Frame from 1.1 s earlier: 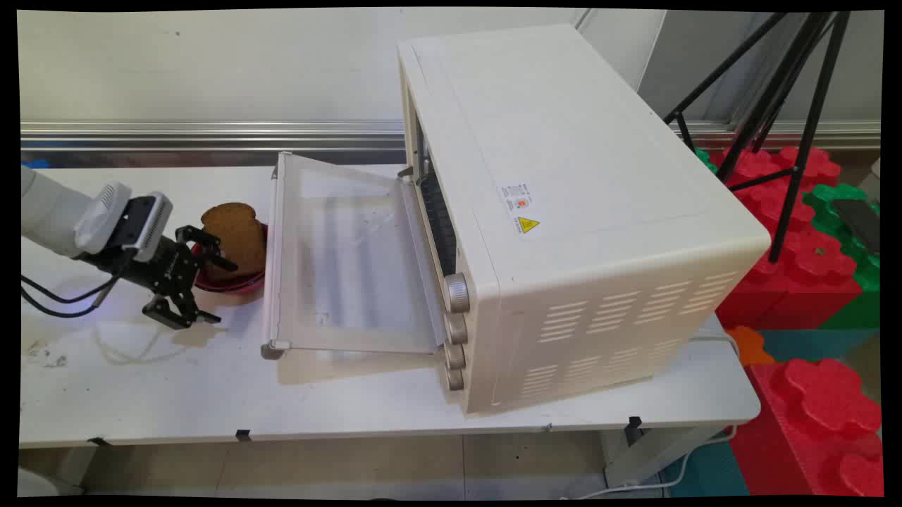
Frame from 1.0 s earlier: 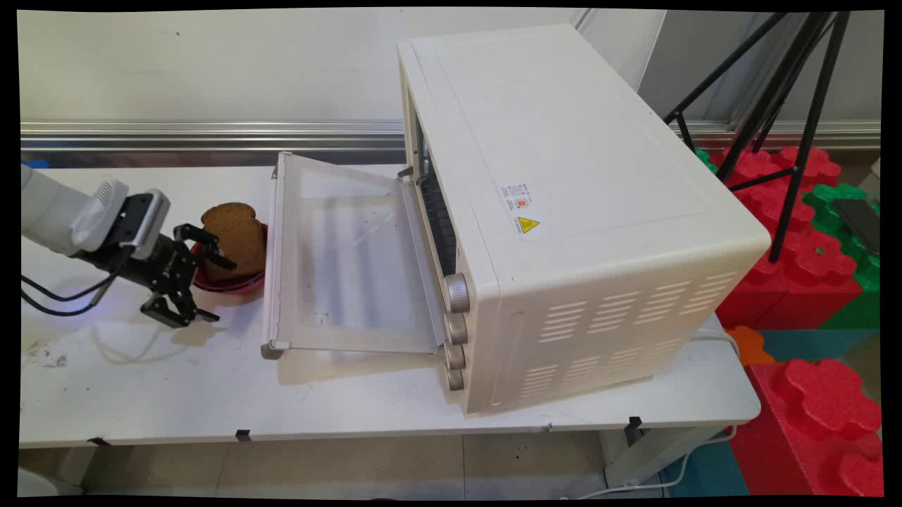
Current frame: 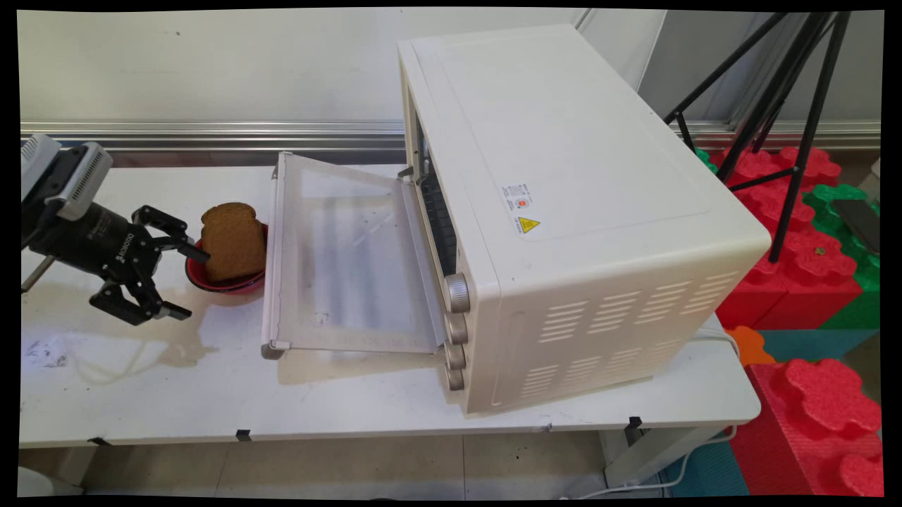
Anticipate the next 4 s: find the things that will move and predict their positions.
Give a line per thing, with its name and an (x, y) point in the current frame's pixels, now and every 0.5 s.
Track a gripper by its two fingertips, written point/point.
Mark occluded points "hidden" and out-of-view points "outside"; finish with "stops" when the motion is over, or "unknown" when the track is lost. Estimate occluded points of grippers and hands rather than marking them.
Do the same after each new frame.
glass oven door: (347, 259) (347, 259) (347, 259) (347, 259) (347, 259) (347, 259) (347, 258) (348, 250) (351, 241)
black robot gripper: (209, 258)/(190, 314) (224, 265)/(207, 320) (244, 272)/(232, 325) (263, 280)/(254, 326) (272, 293)/(268, 316) (271, 298)/(269, 305) (274, 290)/(273, 298) (282, 270)/(280, 277) (287, 254)/(286, 261)

